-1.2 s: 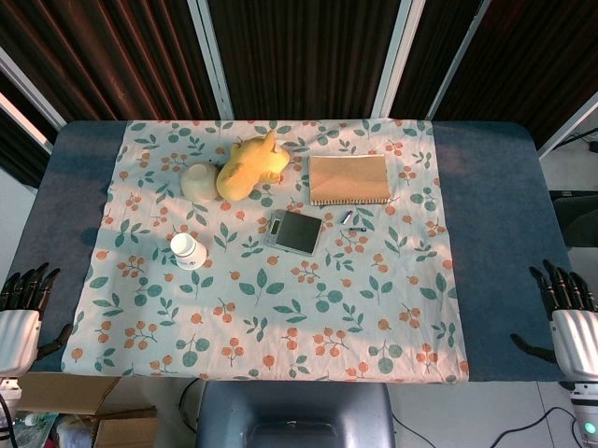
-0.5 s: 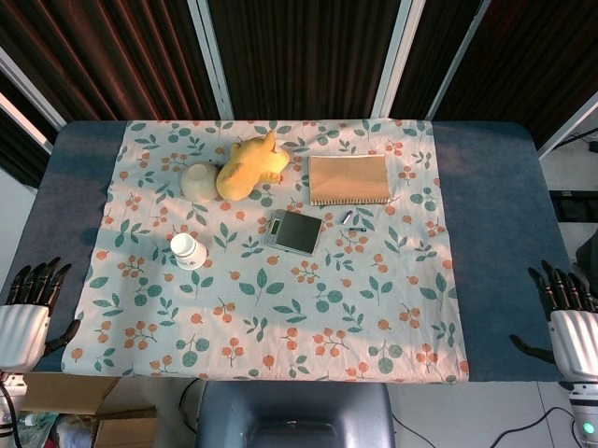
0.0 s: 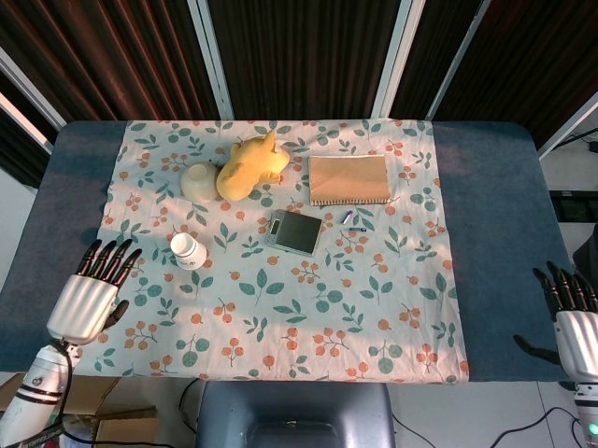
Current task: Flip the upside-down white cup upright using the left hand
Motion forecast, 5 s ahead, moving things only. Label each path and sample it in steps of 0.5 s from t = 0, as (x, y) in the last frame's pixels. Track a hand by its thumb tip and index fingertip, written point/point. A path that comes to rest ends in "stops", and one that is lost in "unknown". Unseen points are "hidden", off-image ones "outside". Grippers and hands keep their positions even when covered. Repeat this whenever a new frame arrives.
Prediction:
white paper cup: (189, 252) (189, 252) (189, 252) (189, 252) (189, 252) (191, 253) (209, 260) (220, 266) (218, 268) stops
left robot hand: (127, 301)/(141, 249) (174, 272)/(195, 230) (189, 270)/(211, 227) (188, 268)/(207, 229) (187, 264)/(205, 230) (188, 264)/(205, 235) (203, 270)/(215, 243) (212, 275)/(221, 249) (205, 278)/(216, 246) (197, 280)/(214, 238) (207, 284)/(229, 248)

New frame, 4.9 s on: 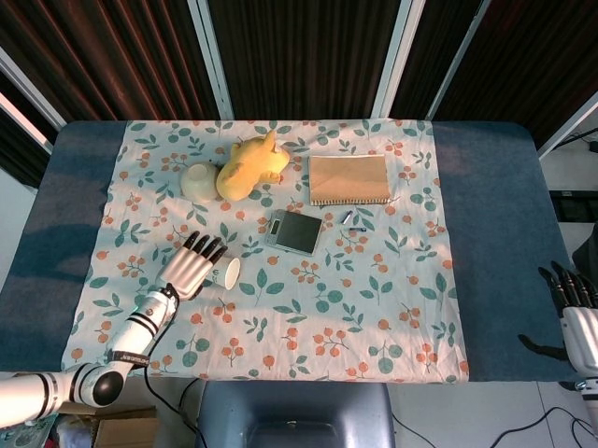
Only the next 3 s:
white paper cup: (219, 271) (219, 271) (219, 271) (220, 270) (228, 263) (227, 257) (220, 255)
left robot hand: (206, 284)/(227, 247) (213, 288)/(239, 250) (215, 287)/(239, 251) (219, 283)/(235, 254) (228, 275)/(237, 247) (227, 268)/(229, 239) (223, 268)/(221, 235)

